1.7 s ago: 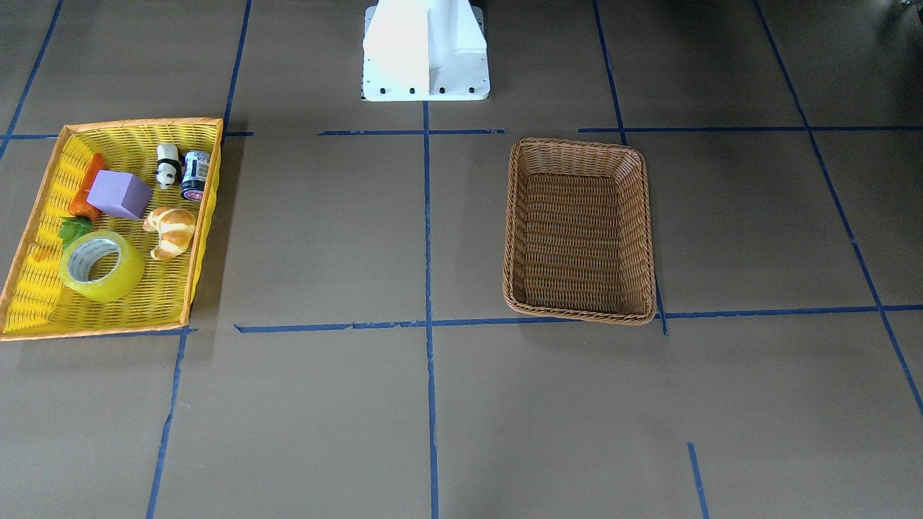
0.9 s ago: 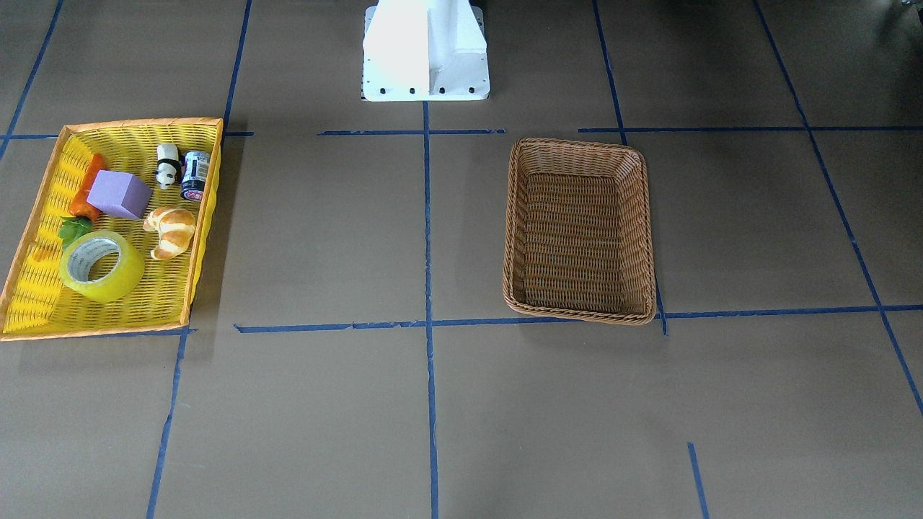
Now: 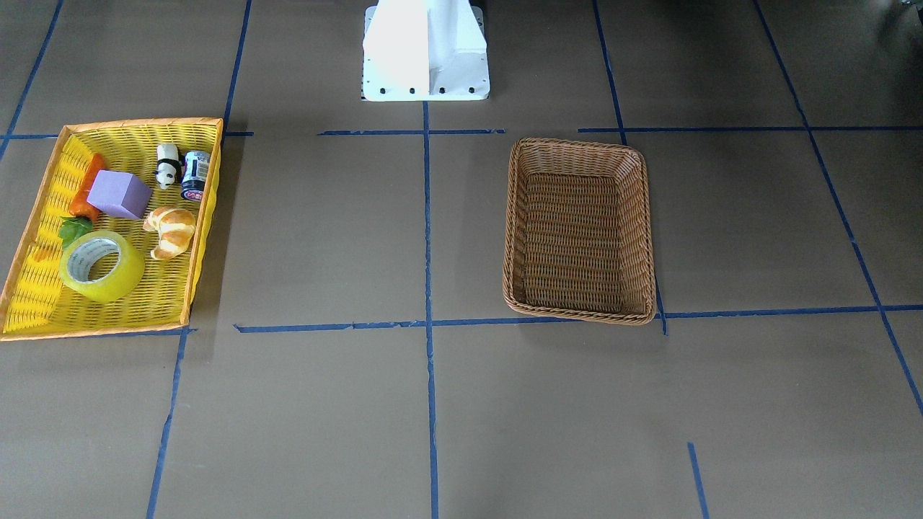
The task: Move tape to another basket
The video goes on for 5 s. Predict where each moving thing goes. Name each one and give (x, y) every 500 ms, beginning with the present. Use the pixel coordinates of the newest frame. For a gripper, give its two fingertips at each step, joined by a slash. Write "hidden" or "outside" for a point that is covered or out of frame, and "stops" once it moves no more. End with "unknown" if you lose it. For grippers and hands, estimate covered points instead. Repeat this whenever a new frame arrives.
yellow tape roll: (102, 267) (102, 267) (102, 267) (102, 267) (102, 267) (102, 267) (103, 266) (107, 264) (109, 262) (106, 251) (127, 234)
robot's left gripper: outside outside outside outside outside outside outside outside outside outside outside/(919, 163)
robot's right gripper: outside outside (14, 225)/outside (66, 253)/(10, 258) (91, 260)/(36, 264) (100, 262)/(46, 265) (104, 263)/(53, 267) (99, 266)/(73, 268) (88, 265)/(77, 267) (65, 254)/(55, 255) (113, 242)/(104, 244)

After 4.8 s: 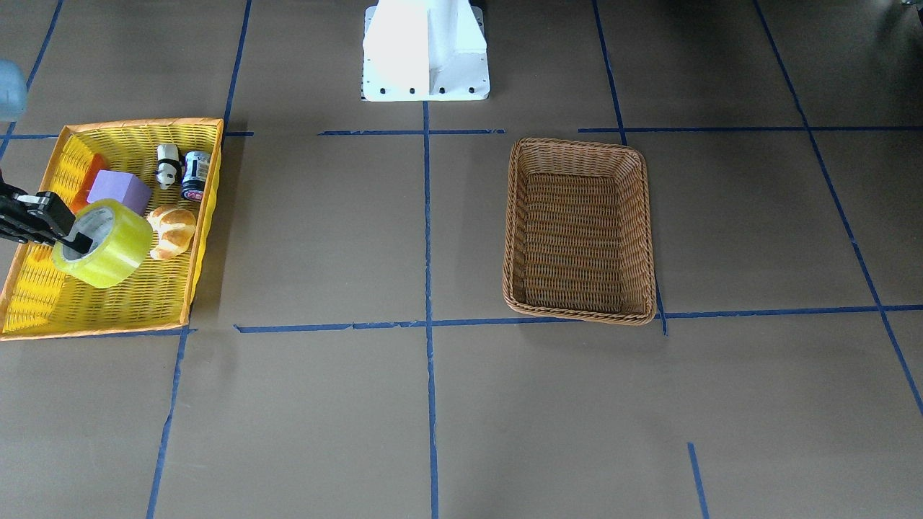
yellow tape roll: (104, 244) (170, 215) (236, 186) (293, 151) (342, 109) (383, 66) (408, 36) (418, 29) (422, 25) stops
robot's left gripper: outside (910, 186)/(863, 177) (816, 184)/(781, 172) (754, 163)/(729, 142) (663, 136)/(656, 108) (533, 91)/(534, 59) (473, 56)/(468, 22) (452, 40)/(447, 5) (441, 34)/(436, 1) (426, 24)/outside (424, 21)/outside
robot's right gripper: (89, 248)/(79, 250) (158, 226)/(151, 228) (229, 200)/(224, 204) (296, 163)/(294, 168) (343, 124)/(342, 130) (392, 77)/(391, 84) (410, 47)/(408, 54) (417, 41)/(415, 48) stops

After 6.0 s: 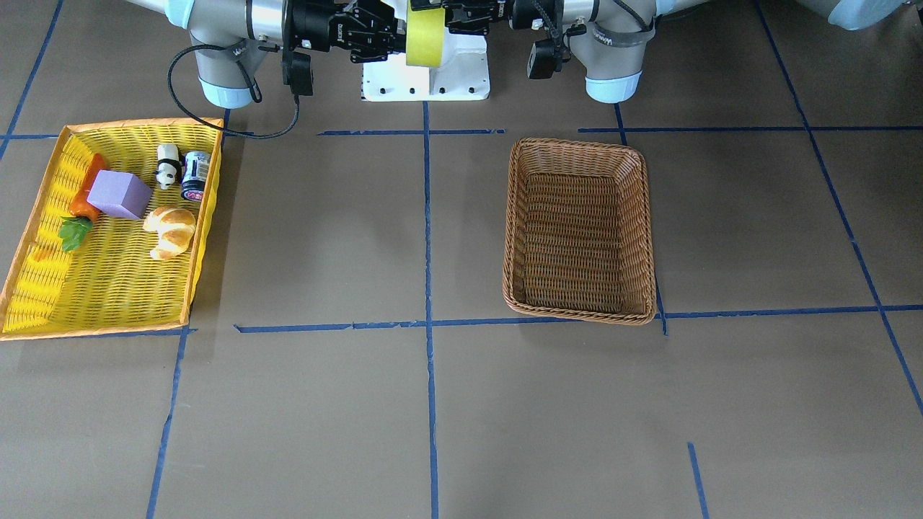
yellow tape roll: (424, 26) (430, 27) (436, 27) (457, 42) (496, 75) (535, 109) (563, 139) (571, 162) (576, 184) (579, 205) (582, 225)
robot's left gripper: (415, 16)/outside (413, 12)/(411, 5) (414, 9)/(413, 2) (441, 15)/(440, 7) (490, 43)/(489, 35) (524, 101)/(519, 95) (542, 136)/(533, 132) (550, 164)/(538, 161) (551, 194)/(539, 192) (569, 226)/(559, 223) (572, 226)/(562, 223)
robot's right gripper: (421, 36)/(419, 46) (416, 22)/(409, 56) (415, 22)/(407, 57) (413, 24)/(405, 58) (399, 46)/(391, 82) (366, 130)/(340, 164) (297, 186)/(247, 205) (218, 203)/(154, 217) (150, 187)/(82, 206) (128, 183)/(60, 202) (124, 183)/(56, 202)

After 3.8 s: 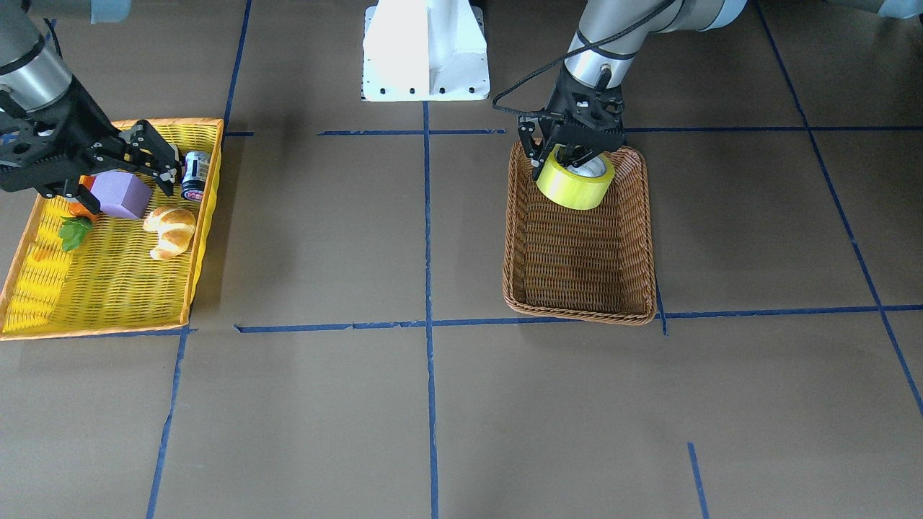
yellow tape roll: (575, 177) (578, 198) (581, 218) (584, 238) (584, 245) stops
robot's left gripper: (547, 179)/(536, 176) (564, 220)/(553, 217) (572, 227)/(562, 224) (572, 224)/(560, 221) (598, 219)/(548, 207) (682, 215)/(625, 201) (856, 220)/(796, 206) outside/(918, 198) outside outside outside
robot's right gripper: (170, 192)/(103, 209) (131, 184)/(63, 203) (125, 183)/(57, 202) (123, 183)/(55, 202) (114, 186)/(46, 204) (43, 201)/outside outside outside outside outside outside

